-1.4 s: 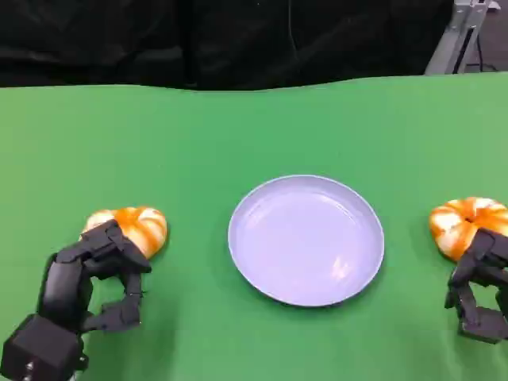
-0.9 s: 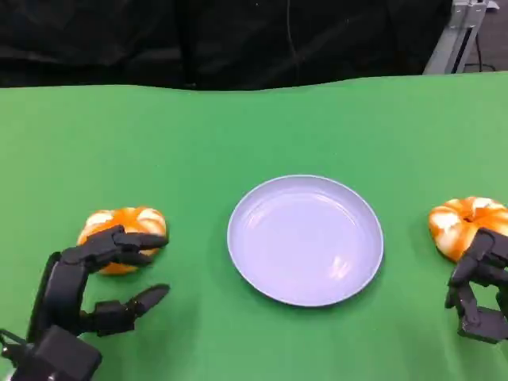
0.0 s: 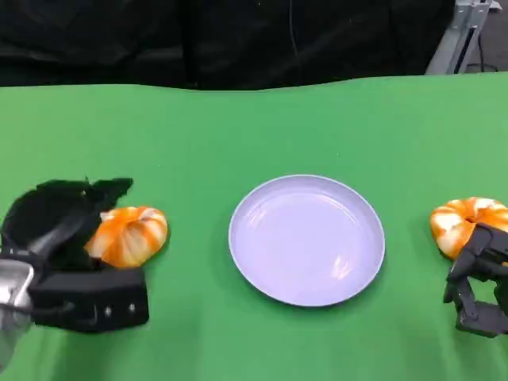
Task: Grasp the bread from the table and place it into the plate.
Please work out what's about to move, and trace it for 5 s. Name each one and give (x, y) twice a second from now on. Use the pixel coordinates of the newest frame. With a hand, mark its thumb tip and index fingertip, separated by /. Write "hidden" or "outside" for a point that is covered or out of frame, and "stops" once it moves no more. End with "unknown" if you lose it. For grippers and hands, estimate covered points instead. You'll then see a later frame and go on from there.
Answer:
orange striped bread roll: (124, 239) (123, 237) (126, 237) (128, 237) (130, 237) (131, 237) (133, 237) (143, 225) (162, 203) (222, 185) (290, 186)
left robot hand: (119, 274)/(131, 183) (119, 263)/(128, 198) (127, 266)/(136, 210) (129, 266)/(138, 210) (131, 265)/(141, 210) (133, 262)/(146, 213) (135, 259)/(151, 215) (139, 251)/(160, 210) (152, 233)/(175, 192) (209, 215)/(232, 174) (275, 215)/(301, 174)

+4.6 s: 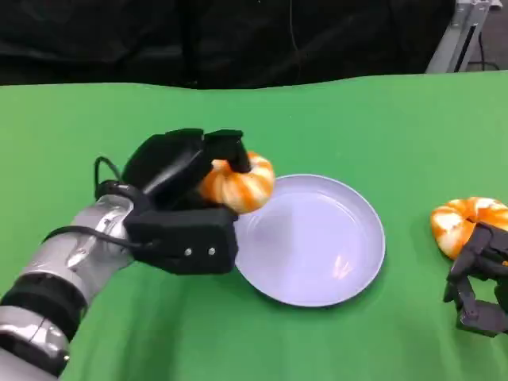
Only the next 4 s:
orange striped bread roll: (235, 182) (304, 187) (308, 215) (297, 221) (291, 226) stops
left robot hand: (222, 212)/(245, 171) (288, 216)/(315, 175) (292, 241)/(326, 206) (293, 241)/(324, 196) (306, 234)/(330, 158) (275, 205)/(292, 163) (188, 215)/(203, 212) (132, 270)/(145, 268) (128, 268)/(141, 266)

